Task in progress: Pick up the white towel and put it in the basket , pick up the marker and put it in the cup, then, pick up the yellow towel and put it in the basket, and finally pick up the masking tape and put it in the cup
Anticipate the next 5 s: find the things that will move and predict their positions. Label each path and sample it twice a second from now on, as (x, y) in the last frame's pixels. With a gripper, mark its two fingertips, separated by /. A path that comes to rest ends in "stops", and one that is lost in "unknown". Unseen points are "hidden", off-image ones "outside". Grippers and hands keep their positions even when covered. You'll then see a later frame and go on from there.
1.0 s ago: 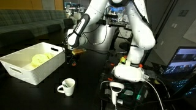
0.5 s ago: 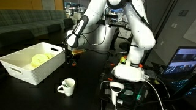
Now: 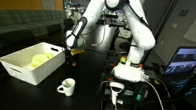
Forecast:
black tape roll with orange core: (74, 64) (74, 64) (74, 64) (75, 64) (76, 64) (73, 66) (70, 72) (68, 79) (67, 80) (66, 80) (68, 81)
gripper: (76, 63)/(69, 65) (76, 63)/(70, 65) (76, 64)/(72, 65) (76, 63)/(73, 65) (76, 63)/(74, 66) (72, 65)/(71, 69) (69, 71)/(68, 76) (68, 77)/(68, 82) (66, 77)/(66, 83) (65, 76)/(66, 82) (67, 77)/(68, 82)

